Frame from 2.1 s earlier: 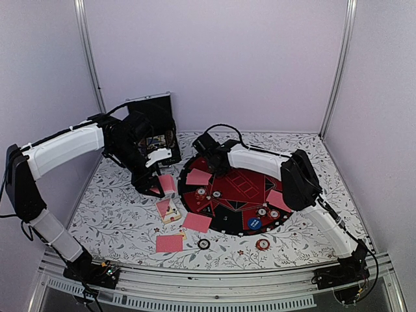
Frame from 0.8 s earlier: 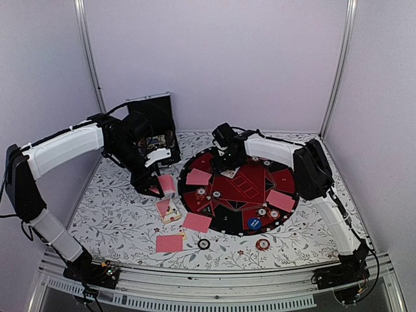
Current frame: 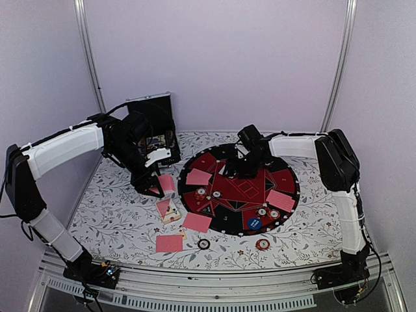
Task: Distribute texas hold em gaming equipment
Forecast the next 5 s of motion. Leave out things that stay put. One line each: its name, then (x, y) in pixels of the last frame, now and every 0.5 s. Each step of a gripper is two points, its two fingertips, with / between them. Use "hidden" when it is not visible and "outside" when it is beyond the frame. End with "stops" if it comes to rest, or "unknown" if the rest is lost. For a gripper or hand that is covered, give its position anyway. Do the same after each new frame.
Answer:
red-backed court card: (164, 184) (164, 184) (164, 184) (164, 184) (164, 182) (164, 182) (164, 181) (166, 181) (169, 181) (172, 181) (173, 179)
robot's right gripper: (224, 176)/(239, 177) (220, 171)/(232, 176) (219, 170)/(232, 176) (198, 162)/(208, 172) (176, 180)/(186, 192) (163, 179)/(172, 191) (152, 182)/(161, 195) (158, 184)/(165, 195) (165, 181)/(170, 188) (171, 179)/(175, 184) (178, 179)/(180, 183)

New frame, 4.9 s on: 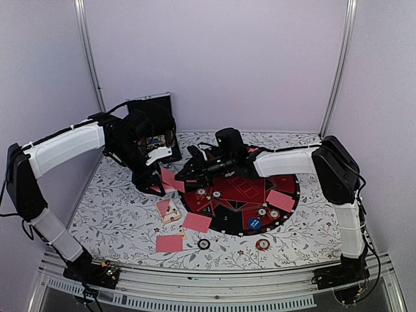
red-backed court card: (172, 180) (178, 174) (202, 162) (235, 154) (258, 153) hidden (244, 166) (240, 170) stops
robot's right gripper: (177, 178)/(180, 183) (184, 174)/(185, 175) (209, 157)/(209, 157) (245, 148)/(245, 148) (260, 149)/(261, 149) (255, 142)/(255, 142) (242, 163)/(242, 162) (235, 168)/(235, 168) (232, 174)/(232, 174) (227, 177)/(235, 173) (216, 156)/(236, 153)

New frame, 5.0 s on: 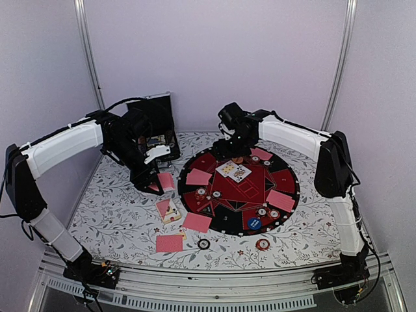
black-suit number card: (163, 182) (163, 180) (163, 177) (164, 177) (164, 177) (165, 177) (168, 175) (170, 174) (170, 175) (171, 175) (174, 172)
robot's right gripper: (217, 158)/(236, 155) (199, 156)/(214, 164) (174, 168)/(186, 180) (163, 170)/(173, 183) (149, 178)/(158, 190) (152, 181)/(160, 192) (161, 177)/(167, 187) (167, 174)/(172, 180) (172, 172)/(176, 177) (178, 174)/(180, 177) (183, 168)/(183, 169)

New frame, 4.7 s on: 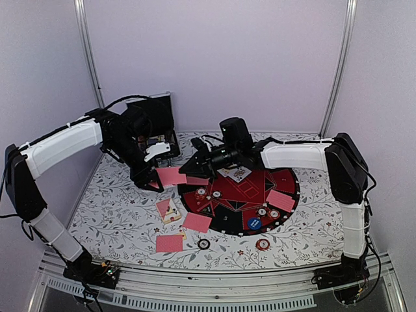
black-suit number card: (172, 175) (176, 168) (205, 160) (238, 153) (257, 151) hidden hidden (243, 173) (243, 175) stops
robot's right gripper: (181, 172)/(182, 174) (186, 162)/(186, 162) (208, 153)/(208, 153) (244, 143)/(244, 143) (259, 137)/(259, 137) (250, 152)/(250, 152) (242, 165)/(242, 165) (237, 171)/(237, 171) (235, 178)/(235, 178) (231, 180)/(238, 176) (217, 146)/(240, 146)

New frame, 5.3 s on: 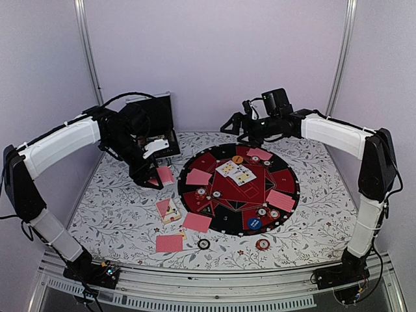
robot's right gripper: (219, 132)/(235, 141) (175, 165)/(189, 176) (169, 164)/(182, 178) (172, 168)/(185, 182) (163, 166)/(176, 180) (151, 171)/(164, 185) (149, 175)/(160, 189) (154, 174)/(162, 186) (159, 172)/(167, 183) (165, 169)/(173, 180) (168, 165)/(173, 172)

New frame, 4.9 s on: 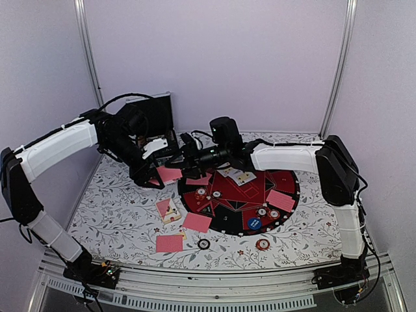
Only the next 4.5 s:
red-backed playing card: (168, 174) (168, 174) (172, 173) (193, 169) (215, 164) (229, 164) (233, 170) (237, 175) (239, 179) (239, 178)
robot's right gripper: (167, 165)/(173, 173) (172, 166)/(175, 172) (173, 169)/(175, 171) (183, 166)/(183, 166) (212, 154)/(212, 154) (241, 161)/(241, 161) (242, 174)/(242, 174) (244, 173)/(244, 173) (248, 176)/(250, 178) (247, 169)/(257, 174)

